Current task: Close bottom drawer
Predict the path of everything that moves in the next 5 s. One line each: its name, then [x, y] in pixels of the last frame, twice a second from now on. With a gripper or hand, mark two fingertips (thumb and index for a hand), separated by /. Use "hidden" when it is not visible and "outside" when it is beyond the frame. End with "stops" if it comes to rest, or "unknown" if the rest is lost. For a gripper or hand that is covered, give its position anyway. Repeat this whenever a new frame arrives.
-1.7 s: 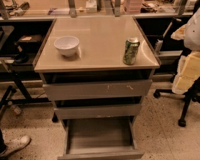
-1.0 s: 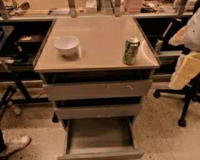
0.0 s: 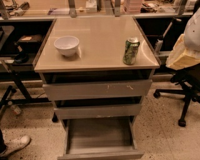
robot gripper with yellow padded fingers: [167, 62]/[168, 67] [163, 79]/[164, 83] [159, 95]/[159, 100] [149, 118]/[149, 123] [147, 124]/[149, 129] [142, 131]/[143, 136] [128, 147]/[130, 152] [124, 153]/[125, 158] [123, 156]/[124, 159] [124, 159]/[126, 159] [126, 159]/[127, 159]
human hand holding a controller: outside outside [9, 109]/[15, 105] outside outside [1, 101]/[5, 97] [4, 103]/[9, 96] outside [0, 114]/[3, 108] [3, 112]/[7, 106] outside

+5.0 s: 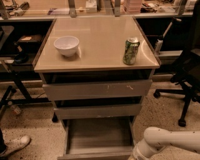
gray wooden drawer: [100, 139] [100, 139] [100, 139] [100, 139] [100, 139] [100, 139] [100, 138] [100, 137] [100, 134] [99, 131] [99, 130]
robot gripper with yellow padded fingers: [126, 159]/[127, 159] [124, 159]/[126, 159] [122, 159]/[123, 159] [119, 159]/[120, 159] [117, 159]/[119, 159] [116, 158]/[117, 159] [115, 158]/[116, 159] [116, 156]/[117, 159] [119, 152]/[116, 159] [121, 148]/[116, 159] [120, 150]/[116, 159]

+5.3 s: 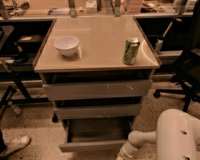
gray wooden drawer: [99, 130] [99, 130] [99, 130] [99, 130] [99, 130] [99, 129] [99, 129] [99, 127] [99, 123] [99, 121] [99, 120]
robot gripper with yellow padded fingers: [118, 154]/[117, 159] [117, 153]/[116, 158] [116, 152]/[116, 156] [115, 151]/[115, 154] [115, 149]/[115, 152] [115, 147]/[115, 151] [115, 147]/[115, 151] [116, 145]/[114, 153] [119, 138]/[112, 159] [119, 136]/[112, 158] [118, 137]/[113, 155]

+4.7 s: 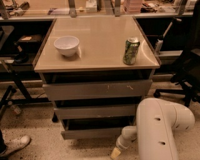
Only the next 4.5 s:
gray wooden drawer: [99, 120] [99, 120] [99, 120] [99, 120] [99, 120] [99, 120] [99, 120] [99, 120] [99, 117] [98, 116]
robot gripper with yellow padded fingers: [119, 135]/[112, 158] [117, 139]/[113, 154] [115, 142]/[114, 150] [114, 143]/[114, 146] [113, 138]/[113, 141] [112, 136]/[113, 138] [112, 135]/[113, 137] [113, 133]/[112, 139] [115, 130]/[110, 143] [117, 128]/[108, 146]

